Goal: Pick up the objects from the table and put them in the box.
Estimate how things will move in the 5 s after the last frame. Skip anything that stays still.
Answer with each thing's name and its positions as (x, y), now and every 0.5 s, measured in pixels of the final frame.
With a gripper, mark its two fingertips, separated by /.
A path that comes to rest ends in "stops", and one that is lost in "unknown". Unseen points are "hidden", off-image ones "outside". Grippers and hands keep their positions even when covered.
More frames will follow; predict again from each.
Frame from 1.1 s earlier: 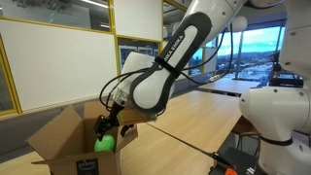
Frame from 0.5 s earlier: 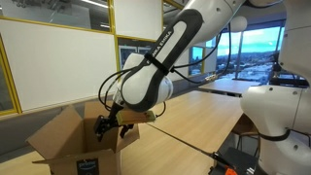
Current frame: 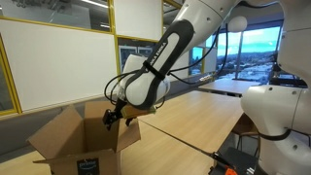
open cardboard box: (86, 147) (86, 147) (86, 147) (86, 147) (86, 147) (84, 147) (74, 148) (68, 149) stops
gripper: (126, 124)/(109, 129) (133, 107)/(118, 111) (142, 101)/(128, 105) (152, 107)/(139, 111) (158, 115)/(144, 120) (154, 120)/(139, 125) (145, 129)/(128, 133) (135, 137)/(116, 138) (129, 136)/(109, 136) (138, 133)/(121, 137) (155, 120)/(142, 127)

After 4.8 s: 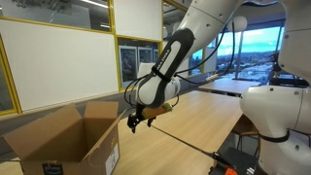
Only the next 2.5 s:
gripper: (148, 126)/(134, 132) (163, 114)/(151, 120) (168, 107)/(156, 111) (177, 98)/(166, 101) (189, 93)/(179, 94) (189, 93)/(179, 95)

